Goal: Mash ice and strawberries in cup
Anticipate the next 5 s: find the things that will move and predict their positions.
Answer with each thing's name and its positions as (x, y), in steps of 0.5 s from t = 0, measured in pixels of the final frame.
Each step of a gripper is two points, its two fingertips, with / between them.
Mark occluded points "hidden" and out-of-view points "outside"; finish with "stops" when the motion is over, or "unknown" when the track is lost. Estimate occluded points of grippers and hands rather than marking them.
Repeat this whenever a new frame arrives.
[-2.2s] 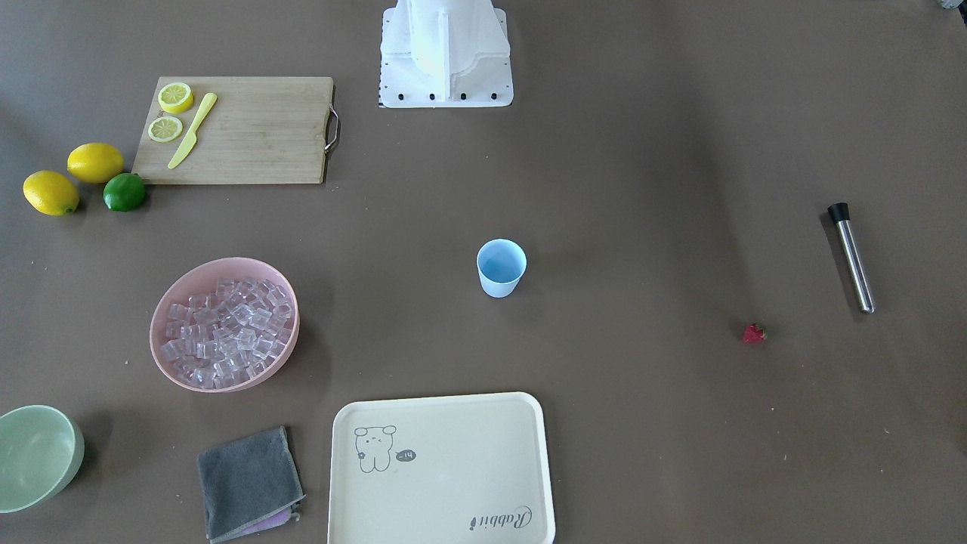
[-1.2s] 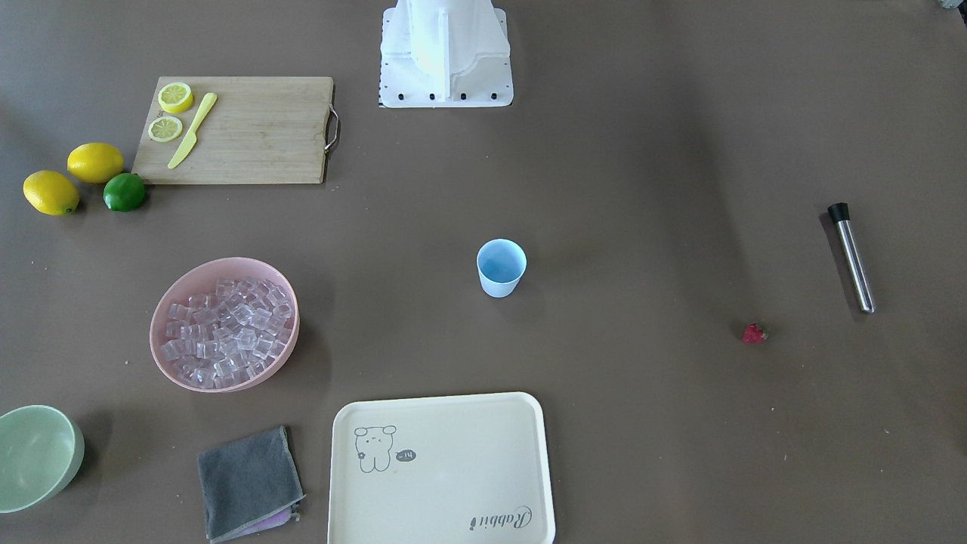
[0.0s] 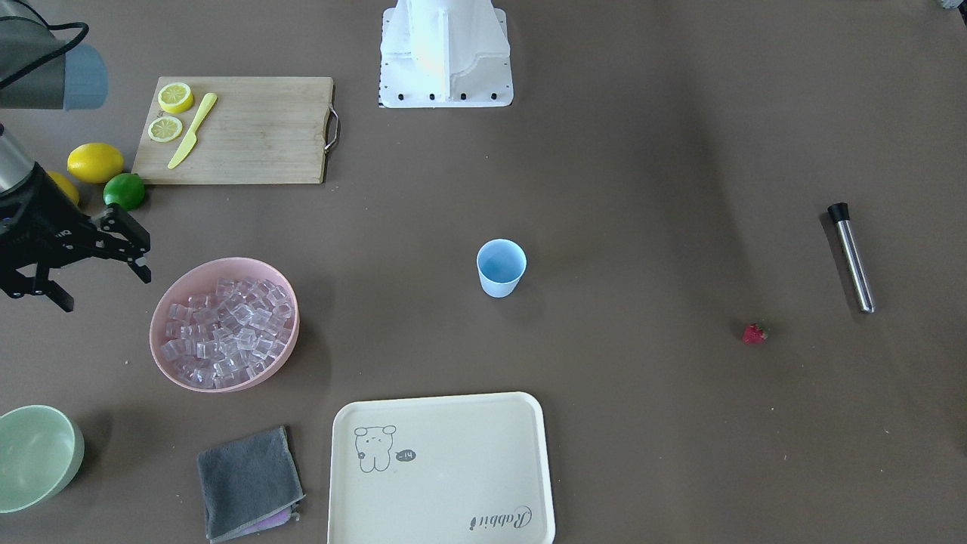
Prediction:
robot's right gripper: (141, 280)/(68, 306) (224, 290)/(158, 320) (229, 311)/(172, 337) (237, 322)/(192, 349) (260, 322)/(219, 350) (287, 329)/(253, 355) (283, 332)/(252, 356) (277, 337)/(250, 358) (273, 341)/(254, 356) (267, 344)/(254, 354) (263, 337)/(248, 347)

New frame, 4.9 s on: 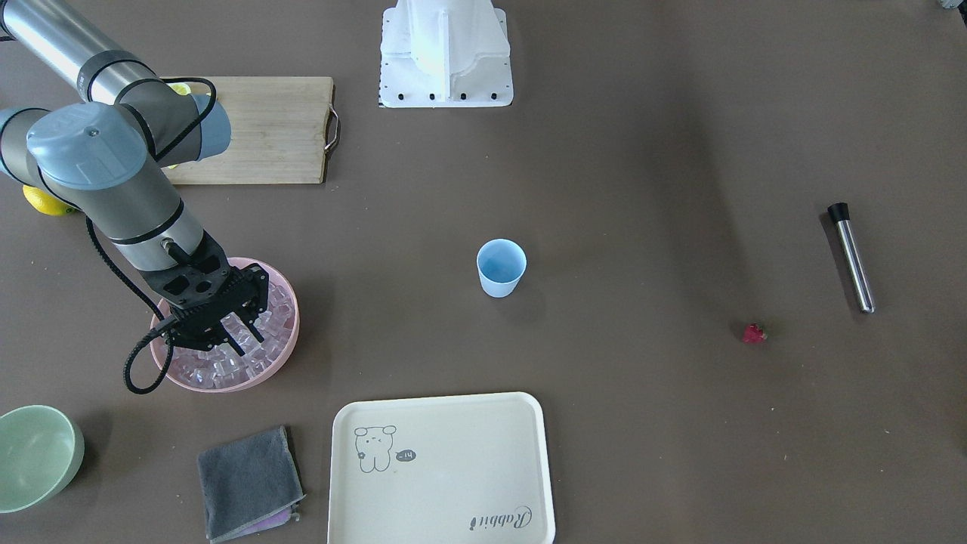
clear ice cube: (249, 343) (332, 308) (415, 273) (498, 238) (499, 256) (500, 274) stops
robot's right gripper: (259, 341)/(244, 352) (339, 303)/(324, 311) (462, 246)/(447, 252) (505, 233)/(491, 239) (507, 241)/(494, 247) (512, 243)/(489, 255) (499, 244)/(458, 263) (392, 271)/(350, 291) (286, 315)/(240, 333) (248, 345)/(202, 360) (243, 350)/(203, 364)

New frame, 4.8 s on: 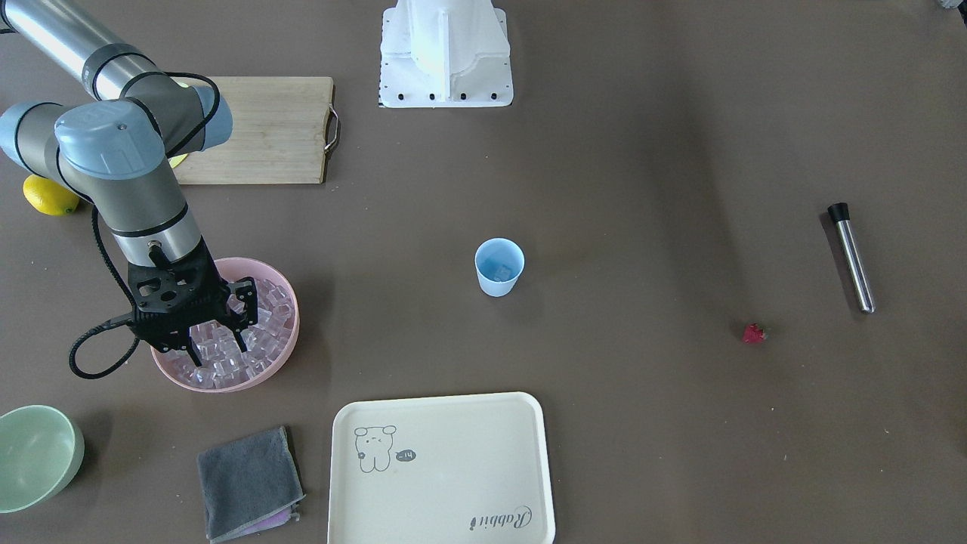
clear ice cube: (246, 337) (246, 337) (246, 337) (246, 337) (246, 337) (246, 337) (246, 337) (246, 337) (286, 324) (332, 310) (385, 293)
robot's right gripper: (243, 349)/(202, 362) (244, 352)/(205, 366) (245, 334)/(204, 345) (258, 322)/(214, 326) (268, 337)/(226, 340) (260, 340)/(231, 341) (262, 338)/(233, 340) (264, 337)/(237, 339) (256, 339)/(241, 340) (270, 327)/(254, 328) (398, 291)/(381, 293)

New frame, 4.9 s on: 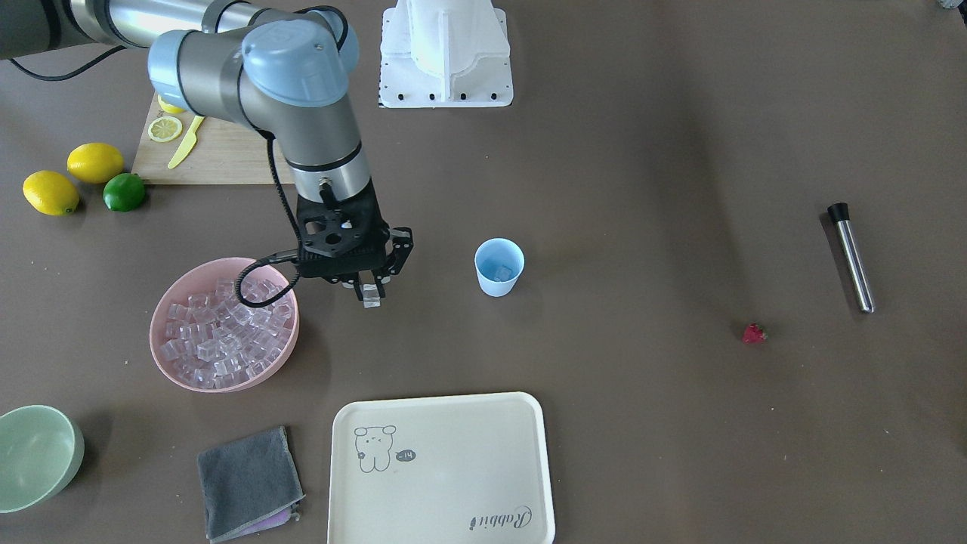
clear ice cube: (370, 298) (469, 266) (493, 256) (504, 253) (502, 261) (500, 268) stops
robot's right gripper: (376, 296)/(359, 298) (483, 263)/(467, 265) (508, 253)/(494, 256) (512, 250)/(498, 253) (519, 241)/(470, 252) (427, 265)/(365, 279) (322, 286)/(257, 297) (281, 305)/(217, 314) (264, 308)/(200, 326) (258, 305)/(195, 329) (252, 312)/(218, 325)

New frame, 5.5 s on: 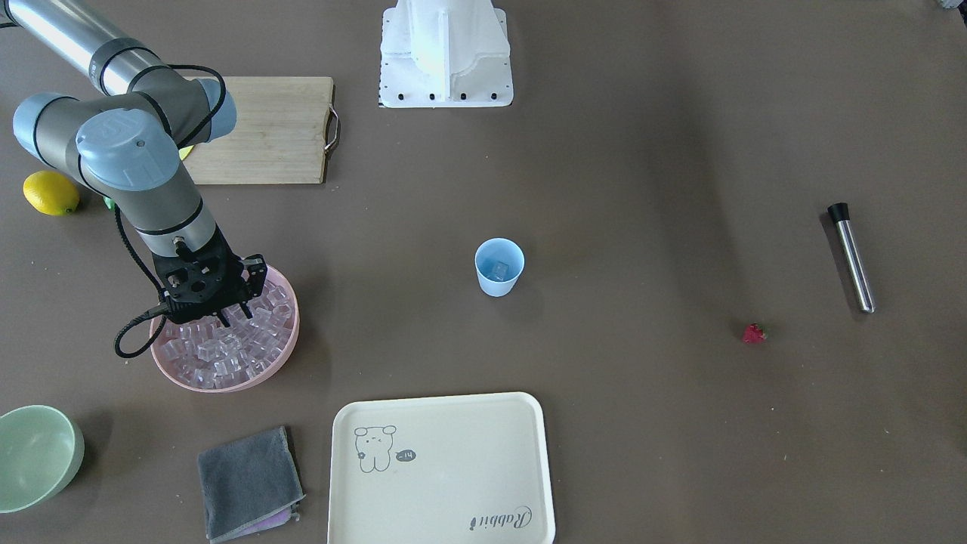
clear ice cube: (240, 314) (242, 313) (240, 314) (238, 316) (236, 316) (286, 311) (368, 304) (459, 268) (495, 258) (496, 264) (497, 270)
robot's right gripper: (249, 315)/(230, 322) (259, 305)/(238, 314) (254, 307)/(225, 320) (252, 311)/(221, 323) (248, 313)/(233, 319) (257, 313)/(242, 319) (372, 304)/(356, 309) (492, 265)/(477, 269) (508, 247)/(489, 253) (495, 248)/(440, 265) (318, 284)/(256, 307)

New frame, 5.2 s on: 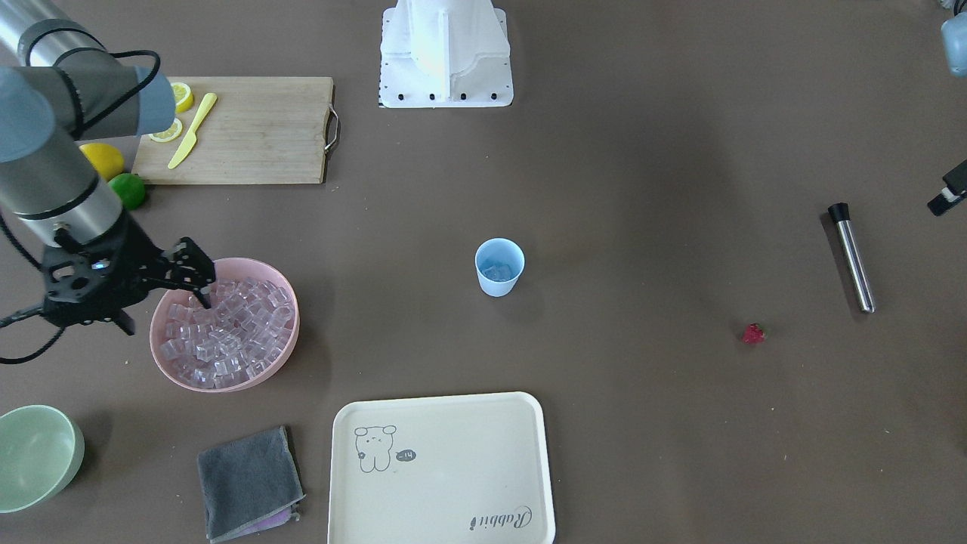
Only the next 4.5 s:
red strawberry: (754, 334) (754, 334) (754, 334) (754, 334) (754, 334) (754, 334) (754, 334) (747, 333) (704, 330) (660, 326)
robot's left gripper: outside/(939, 210) (862, 282)/(805, 285) (834, 336)/(774, 328) (819, 343)/(760, 333) (800, 349)/(743, 336) (796, 347)/(742, 336) (778, 341)/(736, 335) (761, 341)/(742, 338) (743, 347)/(723, 344) (675, 334)/(656, 333)
robot's right gripper: (222, 303)/(154, 327) (11, 331)/outside outside outside outside outside outside outside outside outside

